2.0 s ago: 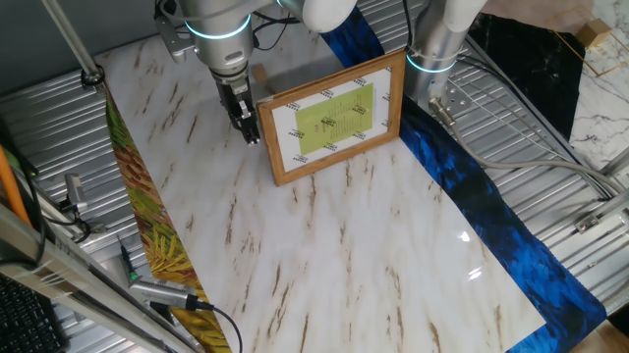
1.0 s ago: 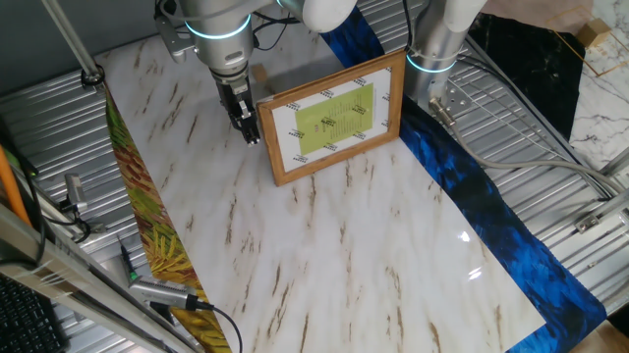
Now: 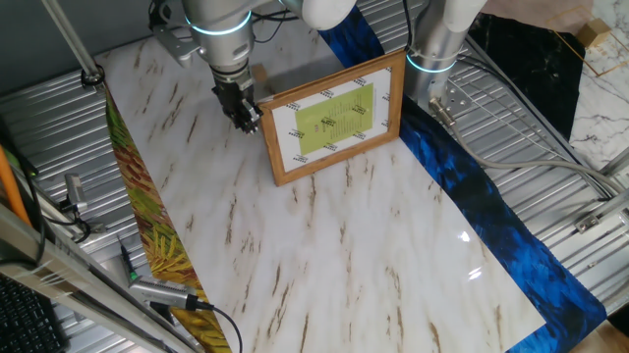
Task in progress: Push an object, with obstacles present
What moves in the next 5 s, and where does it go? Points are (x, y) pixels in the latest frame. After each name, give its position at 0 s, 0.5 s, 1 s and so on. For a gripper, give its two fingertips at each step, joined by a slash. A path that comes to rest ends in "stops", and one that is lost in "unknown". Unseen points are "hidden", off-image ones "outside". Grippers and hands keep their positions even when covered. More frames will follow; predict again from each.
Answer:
gripper: (248, 135)/(237, 125) (243, 131)/(242, 131) (242, 131)/(242, 131) (242, 131)/(242, 131) (223, 137)/(223, 137) (195, 142)/(195, 142) (196, 141)/(196, 141) (198, 131)/(198, 131) (218, 109)/(218, 109) (236, 101)/(236, 101) (235, 101)/(235, 101)

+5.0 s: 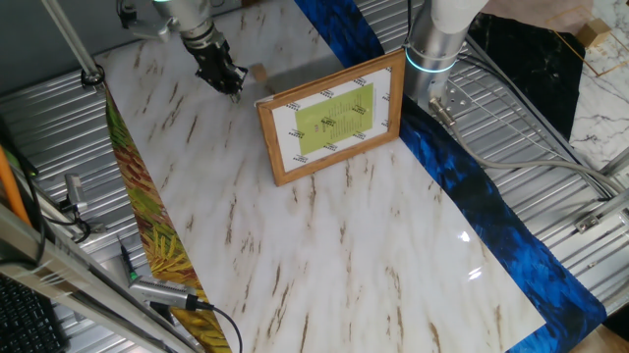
gripper: (236, 101)/(236, 101) (244, 90)/(244, 90) (249, 69)/(249, 69) (252, 67)/(252, 67) (252, 67)/(252, 67) (260, 66)/(260, 66) (264, 66)/(264, 66) (267, 64)/(267, 64) stops

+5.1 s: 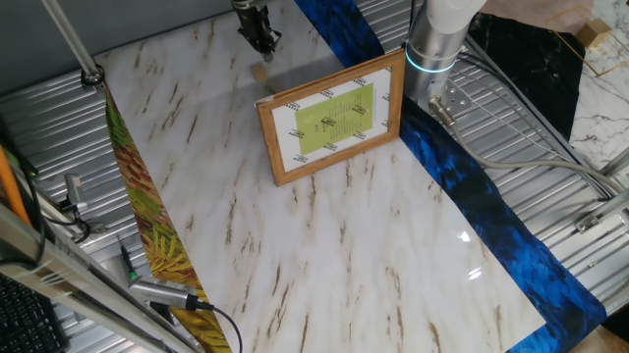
small wooden cube: (259, 73) (259, 73) (259, 73) (259, 73) (259, 73) (255, 75) (247, 79) (241, 86) (235, 93) stops
gripper: (268, 62)/(268, 62) (268, 63)/(268, 63) (268, 64)/(268, 64) (269, 66)/(269, 66) (267, 66)/(267, 66) (261, 68)/(261, 68) (254, 74)/(254, 74) (245, 79)/(245, 79) (239, 87)/(239, 87) (235, 90)/(235, 90) (232, 93)/(232, 93)

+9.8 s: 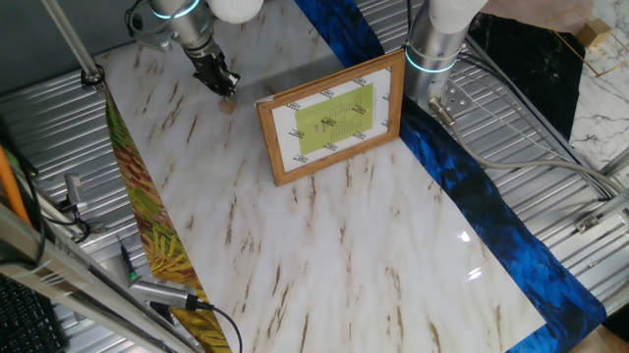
small wooden cube: (227, 106) (227, 106) (227, 106) (227, 106) (227, 106) (223, 112) (216, 125) (206, 139) (204, 143) stops
gripper: (229, 102)/(229, 102) (228, 102)/(228, 102) (227, 98)/(227, 98) (227, 94)/(227, 94) (228, 97)/(228, 97) (228, 108)/(228, 108) (222, 124)/(222, 124) (215, 137)/(215, 137) (213, 141)/(213, 141) (214, 136)/(214, 136) (205, 124)/(205, 124)

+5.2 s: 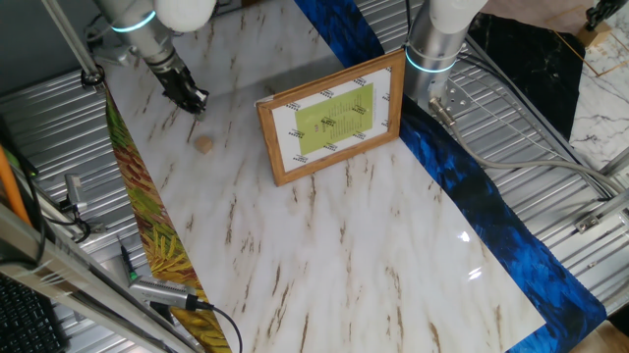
gripper: (201, 120)/(201, 120) (193, 119)/(193, 119) (194, 119)/(194, 119) (193, 119)/(193, 119) (194, 121)/(194, 121) (194, 132)/(194, 132) (197, 143)/(197, 143) (199, 145)/(199, 145) (198, 138)/(198, 138) (202, 137)/(202, 137) (204, 140)/(204, 140)

